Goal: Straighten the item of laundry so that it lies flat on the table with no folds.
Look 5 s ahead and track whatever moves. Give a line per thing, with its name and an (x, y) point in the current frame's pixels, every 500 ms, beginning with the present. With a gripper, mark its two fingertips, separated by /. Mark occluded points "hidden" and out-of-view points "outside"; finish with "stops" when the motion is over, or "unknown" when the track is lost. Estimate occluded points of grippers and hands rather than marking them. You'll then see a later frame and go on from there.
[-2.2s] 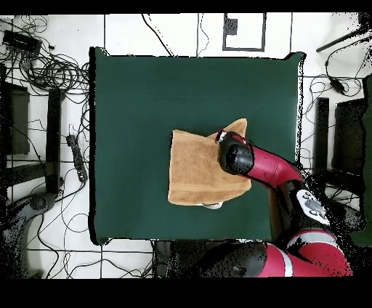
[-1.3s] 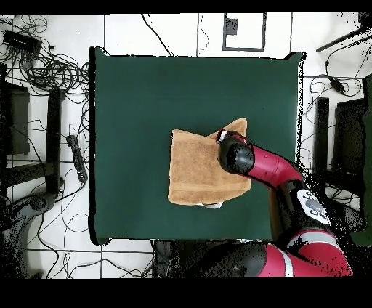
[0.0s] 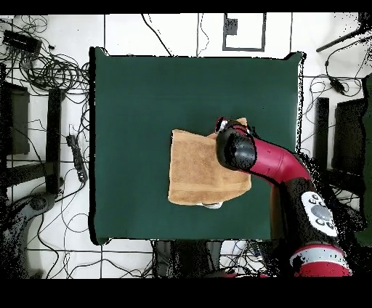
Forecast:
gripper: (228, 123)/(239, 127) (221, 116)/(233, 119) (215, 118)/(228, 122) (210, 132)/(222, 135) (205, 147)/(216, 151) (201, 155)/(212, 158) (200, 164)/(211, 166) (200, 165)/(211, 167) (200, 166)/(211, 168) (199, 178)/(209, 181) (197, 184)/(207, 187)

